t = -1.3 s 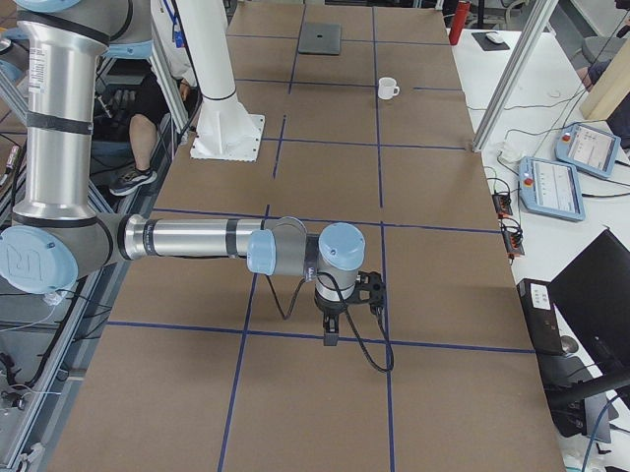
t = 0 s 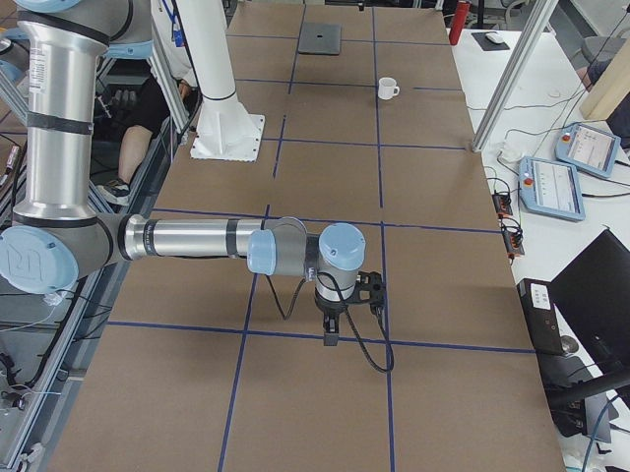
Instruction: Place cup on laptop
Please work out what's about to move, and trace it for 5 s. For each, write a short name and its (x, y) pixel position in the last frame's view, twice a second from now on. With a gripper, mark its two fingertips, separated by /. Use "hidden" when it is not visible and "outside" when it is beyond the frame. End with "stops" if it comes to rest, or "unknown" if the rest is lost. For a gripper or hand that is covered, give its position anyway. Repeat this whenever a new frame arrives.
white cup: (388, 88) (388, 88) (388, 88) (388, 88) (388, 88) (385, 79) (379, 62) (358, 43) (336, 22) (330, 23) (327, 25)
robot's left gripper: (366, 6)/(361, 13) (388, 59)/(383, 67) (402, 75)/(398, 86) (401, 84)/(396, 95) (399, 89)/(395, 97) (398, 92)/(397, 94) (391, 70)/(391, 72) (362, 41)/(361, 43) (342, 26)/(341, 28) (339, 28)/(338, 29) (335, 29)/(335, 30)

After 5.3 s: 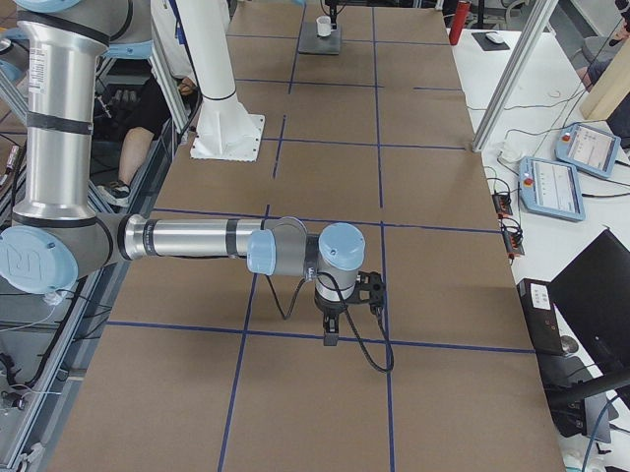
robot's left gripper: (334, 29)/(334, 31) (332, 31)/(332, 32) (332, 30)/(332, 33) (335, 24)/(333, 32) outside/(337, 8) outside outside stops

